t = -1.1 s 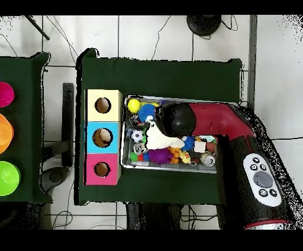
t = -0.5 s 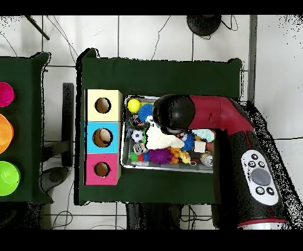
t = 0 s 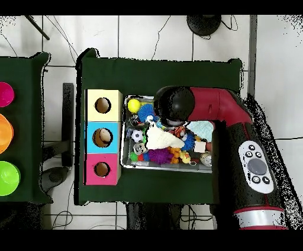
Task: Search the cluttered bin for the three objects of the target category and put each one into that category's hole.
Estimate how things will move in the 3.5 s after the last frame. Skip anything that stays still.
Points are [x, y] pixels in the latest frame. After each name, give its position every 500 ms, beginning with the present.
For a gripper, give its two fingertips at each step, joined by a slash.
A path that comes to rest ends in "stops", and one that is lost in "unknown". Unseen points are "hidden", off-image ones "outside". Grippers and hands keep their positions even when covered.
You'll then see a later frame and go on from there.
gripper: [164, 108]/[174, 107] [167, 107]/[176, 106] [165, 111]/[174, 110] [165, 112]/[174, 111] [167, 112]/[176, 111] [168, 113]/[177, 113] [165, 119]/[174, 118] [161, 120]/[170, 118]

